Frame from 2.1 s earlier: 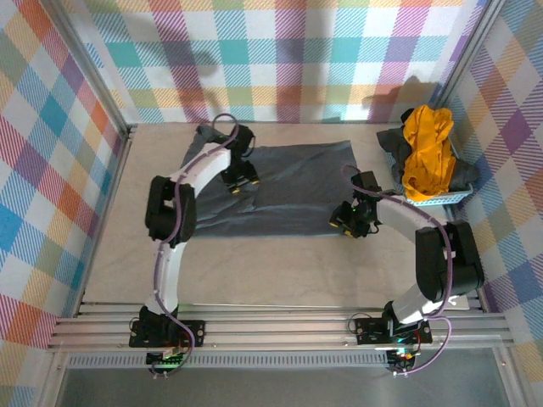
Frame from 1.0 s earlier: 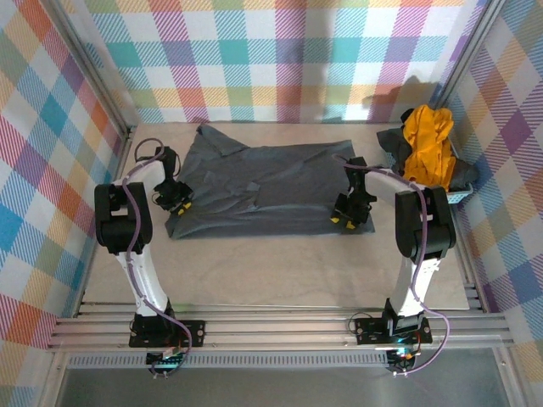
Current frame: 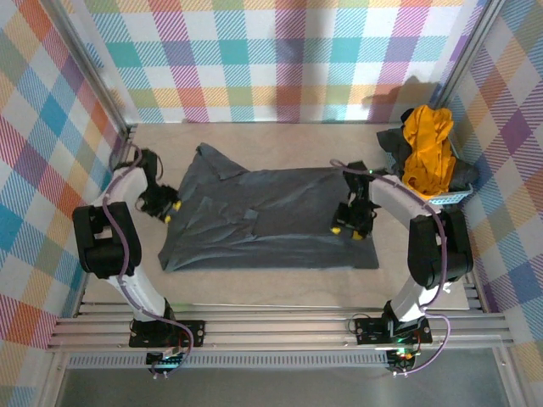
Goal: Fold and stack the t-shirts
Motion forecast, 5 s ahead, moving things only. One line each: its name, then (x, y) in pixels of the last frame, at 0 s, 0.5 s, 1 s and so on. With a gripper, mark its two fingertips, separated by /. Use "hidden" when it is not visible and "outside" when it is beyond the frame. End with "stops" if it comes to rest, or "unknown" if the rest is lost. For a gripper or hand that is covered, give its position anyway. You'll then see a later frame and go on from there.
dark gray t-shirt: (265, 216) (265, 216) (265, 216) (265, 216) (265, 216) (265, 216) (265, 216) (265, 216) (270, 231) (271, 235) (271, 236)
robot's left gripper: (169, 219)/(176, 210) (194, 151)/(200, 136) (202, 148)/(203, 140) (204, 147)/(204, 146) (202, 134)/(202, 134) (203, 139)/(203, 139) (203, 137)/(203, 137) (191, 146)/(192, 146) (177, 206)/(177, 205) (178, 235)/(178, 235) (179, 256)/(180, 256)
robot's right gripper: (338, 232)/(352, 236) (339, 172)/(350, 181) (339, 170)/(349, 179) (348, 157)/(357, 165) (350, 161)/(358, 168) (349, 163)/(358, 170) (353, 167)/(353, 167) (360, 160)/(360, 160) (368, 209)/(368, 209) (369, 220)/(369, 220) (369, 227)/(370, 227)

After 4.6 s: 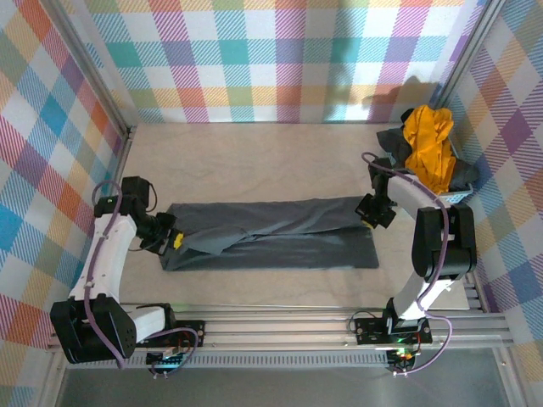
dark gray t-shirt: (271, 236) (271, 237) (270, 237) (269, 237) (267, 216) stops
robot's left gripper: (179, 242)/(180, 242) (180, 261)/(180, 261) (179, 268)/(186, 256) (189, 233)/(193, 226) (191, 204)/(198, 196) (230, 216)/(241, 214) (220, 235)/(229, 237) (222, 231)/(222, 231) (217, 215)/(217, 215) (197, 209)/(210, 211) (220, 219)/(228, 221)
robot's right gripper: (369, 224)/(369, 224) (370, 231)/(370, 231) (370, 224)/(379, 230) (342, 220)/(346, 222) (336, 198)/(343, 201) (329, 193)/(342, 197) (322, 199)/(335, 204) (318, 196)/(329, 201) stops

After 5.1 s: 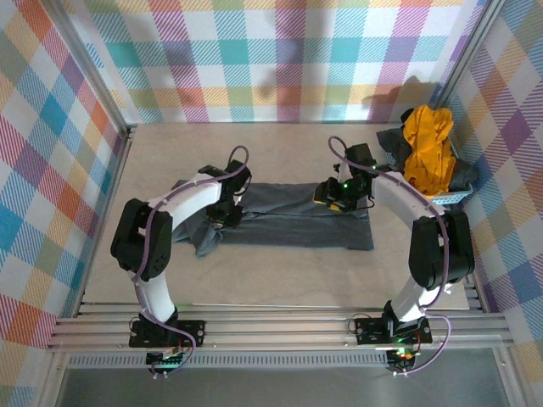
robot's left gripper: (222, 223)/(230, 225) (217, 224)/(225, 228) (217, 220)/(222, 222) (224, 224)/(224, 224) (238, 232)/(238, 232) (243, 236)/(255, 232) (177, 220)/(184, 213) (183, 225)/(188, 220) (189, 222)/(190, 222) (186, 215)/(186, 215) (181, 202)/(181, 202)
robot's right gripper: (316, 200)/(327, 205) (314, 200)/(325, 205) (308, 197)/(317, 203) (308, 197)/(318, 203) (308, 199)/(317, 205) (308, 199)/(318, 206) (290, 198)/(299, 203) (280, 199)/(288, 203) stops

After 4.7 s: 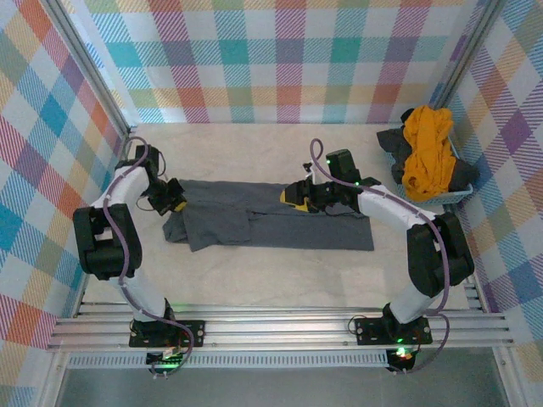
dark gray t-shirt: (267, 215) (268, 214) (268, 214) (267, 214) (268, 213) (278, 214) (286, 215) stops
robot's left gripper: (183, 206)/(184, 206) (179, 199)/(180, 199) (178, 195)/(179, 194) (196, 203)/(201, 201) (207, 207)/(210, 204) (237, 165)/(241, 161) (277, 149)/(281, 143) (269, 148)/(279, 135) (255, 193)/(267, 183) (248, 274)/(264, 267) (251, 298)/(268, 295)
robot's right gripper: (281, 200)/(289, 204) (282, 201)/(290, 206) (283, 201)/(292, 206) (323, 193)/(332, 198) (336, 208)/(347, 211) (324, 250)/(335, 253) (286, 261)/(297, 266) (277, 245)/(290, 250) (308, 232)/(321, 240) (325, 262)/(339, 269) (323, 275)/(337, 281)

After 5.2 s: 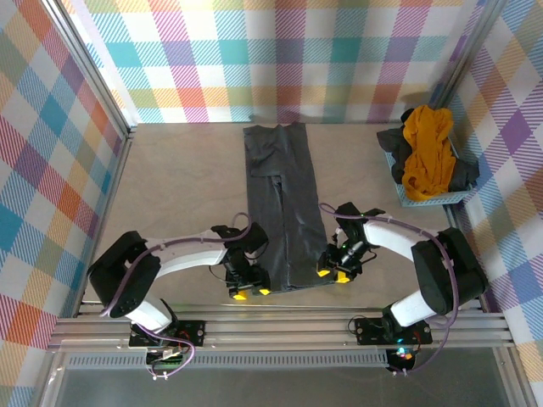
dark gray t-shirt: (286, 212) (286, 212) (286, 215) (286, 203) (285, 190) (285, 188) (285, 188) (285, 188) (285, 188) (285, 187) (287, 202)
robot's left gripper: (246, 297)/(265, 293) (250, 295)/(259, 292) (257, 290)/(258, 290) (263, 251)/(263, 251) (255, 206)/(255, 206) (255, 200)/(255, 200) (248, 201)/(261, 191) (241, 250)/(254, 238) (252, 244)/(257, 238) (256, 232)/(257, 232) (254, 251)/(254, 251)
robot's right gripper: (321, 275)/(334, 280) (322, 274)/(329, 277) (325, 286)/(325, 286) (322, 257)/(323, 257) (318, 207)/(318, 207) (315, 196)/(316, 197) (314, 191)/(324, 198) (324, 229)/(336, 238) (316, 228)/(323, 234) (320, 230)/(320, 230) (322, 250)/(322, 250)

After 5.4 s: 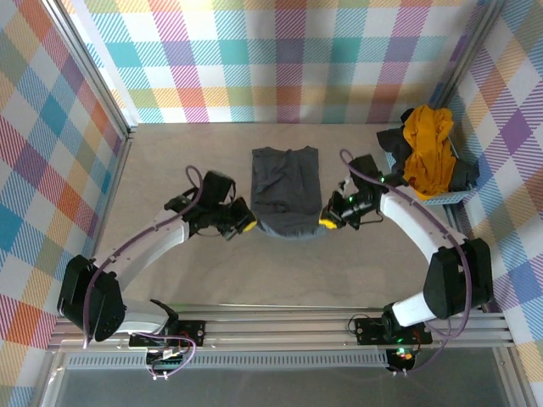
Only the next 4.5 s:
dark gray t-shirt: (287, 193) (283, 176) (282, 172) (282, 171) (273, 165) (227, 155) (193, 151) (181, 150) stops
robot's left gripper: (253, 223)/(253, 222) (256, 148)/(256, 147) (251, 158)/(259, 146) (272, 206)/(281, 186) (291, 185)/(291, 184) (237, 169)/(237, 168) (180, 170)/(180, 169) (177, 173)/(177, 172) (176, 163)/(176, 158) (174, 172)/(188, 147)
robot's right gripper: (322, 222)/(322, 222) (315, 150)/(315, 150) (315, 155)/(325, 168) (314, 181)/(325, 193) (316, 180)/(326, 191) (317, 182)/(327, 193) (317, 184)/(327, 196) (317, 186)/(327, 198) (320, 168)/(330, 180) (353, 175)/(378, 191)

